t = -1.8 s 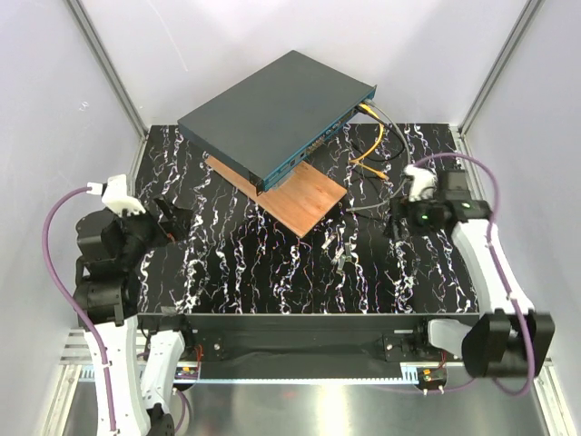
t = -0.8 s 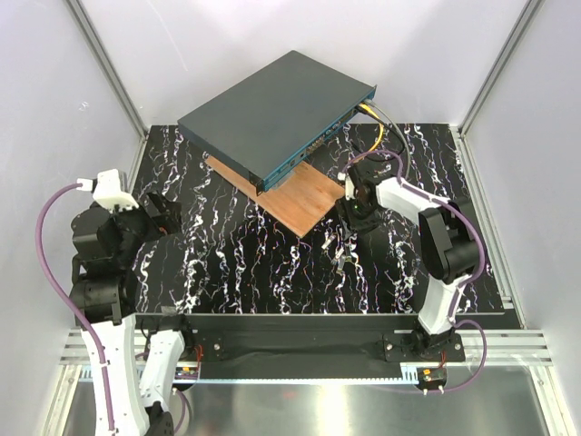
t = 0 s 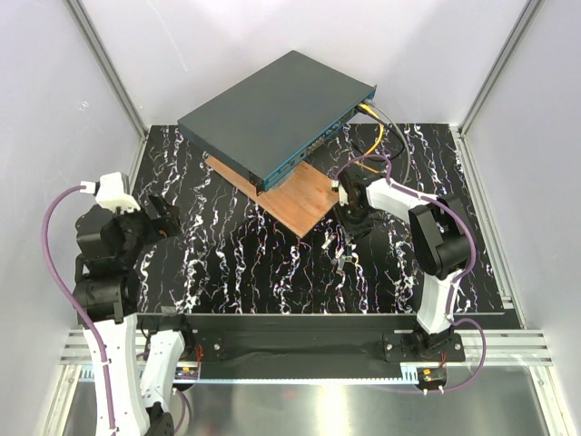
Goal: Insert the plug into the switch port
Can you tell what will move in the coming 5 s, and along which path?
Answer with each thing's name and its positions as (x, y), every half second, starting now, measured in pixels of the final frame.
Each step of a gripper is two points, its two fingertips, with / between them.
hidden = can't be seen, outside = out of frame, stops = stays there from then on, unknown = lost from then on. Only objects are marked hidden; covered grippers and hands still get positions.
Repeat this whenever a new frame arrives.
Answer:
small silver transceiver plug: (348, 250) (349, 250) (352, 251) (371, 208) (381, 175) (379, 170) (379, 170) hidden hidden (346, 211) (358, 222)
robot's left gripper: (141, 215)/(176, 207) (140, 213)/(175, 206) (140, 208)/(176, 202) (161, 182)/(196, 193) (235, 131)/(259, 156) (331, 168)/(350, 200) (363, 171)/(380, 196) (371, 171)/(378, 182) (371, 177)/(372, 178) (342, 208)/(342, 209) (353, 223)/(353, 224)
robot's right gripper: (347, 243)/(355, 241) (349, 247)/(358, 245) (352, 248)/(354, 247) (381, 194)/(383, 194) (383, 157)/(385, 156) (384, 157)/(385, 157) (384, 162)/(385, 162) (384, 166)/(385, 166) (378, 173)/(387, 169) (379, 205)/(394, 180) (388, 239)/(402, 206)

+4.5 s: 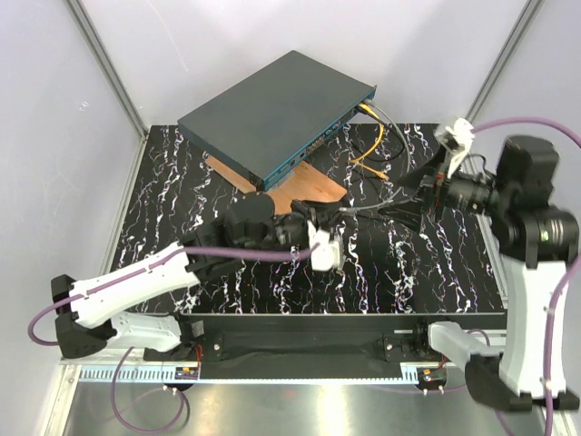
small silver transceiver plug: (346, 211) (358, 222) (361, 256) (364, 249) (366, 237) (368, 238) (372, 241) (377, 241) (378, 242) (374, 239) (361, 170)
robot's left gripper: (342, 208)/(342, 209) (353, 223)/(353, 224) (354, 269)/(354, 270) (362, 271)/(363, 271) (361, 247)/(362, 247) (364, 250)/(364, 250) (368, 254)/(369, 254) (373, 252)/(373, 253) (374, 253)/(374, 253) (353, 198)/(361, 208) (259, 112)/(281, 127)
robot's right gripper: (379, 205)/(394, 180) (388, 240)/(402, 206) (395, 250)/(401, 220) (392, 234)/(391, 212) (385, 247)/(383, 226) (382, 248)/(379, 227) (381, 248)/(378, 228) (380, 245)/(378, 231) (379, 240)/(379, 237) (381, 241)/(381, 237) (365, 176)/(366, 174)

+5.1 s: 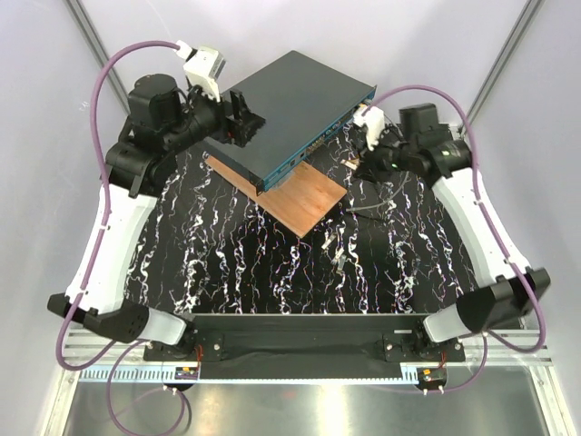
small silver transceiver plug: (350, 164) (344, 136) (337, 141) (335, 142) stops
robot's left gripper: (240, 108)/(265, 119) (244, 125)/(256, 130) stops
robot's right gripper: (357, 173)/(358, 171) (348, 146)/(350, 144) (339, 150)/(342, 149) stops

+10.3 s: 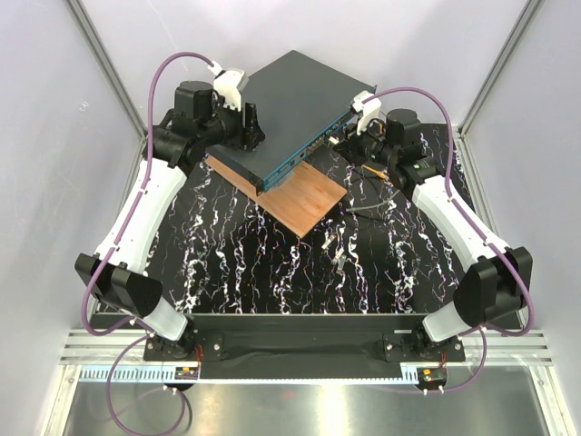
robot's right gripper: (336, 147)/(338, 145) (335, 149)/(337, 147) (333, 148)/(336, 147) (330, 144)/(332, 143) (326, 142)/(328, 140) (325, 148)/(337, 138) (335, 159)/(349, 146) (340, 147)/(341, 146) (335, 142)/(336, 141) (331, 141)/(333, 140) (328, 142)/(330, 140)

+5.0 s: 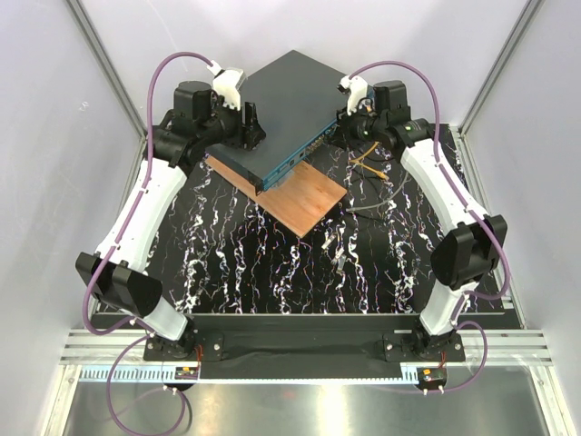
small silver transceiver plug: (329, 241) (329, 241) (329, 241) (329, 241) (329, 241) (328, 241) (328, 242) (327, 236) (318, 225) (316, 238) (317, 242)
robot's left gripper: (247, 129)/(264, 134) (246, 128)/(264, 134) (244, 135)/(265, 153) (258, 162)/(270, 189) (262, 174)/(271, 201) (262, 175)/(272, 202) (263, 175)/(272, 202) (256, 167)/(266, 203) (308, 223)/(296, 253) (318, 231)/(309, 248) (314, 241)/(314, 241)
robot's right gripper: (328, 142)/(330, 140) (327, 146)/(334, 142) (363, 206)/(373, 191) (343, 244)/(343, 230) (335, 236)/(331, 223) (333, 243)/(328, 232) (333, 242)/(333, 241) (337, 229)/(336, 227) (322, 226)/(322, 225) (321, 241)/(321, 240) (322, 245)/(320, 242)

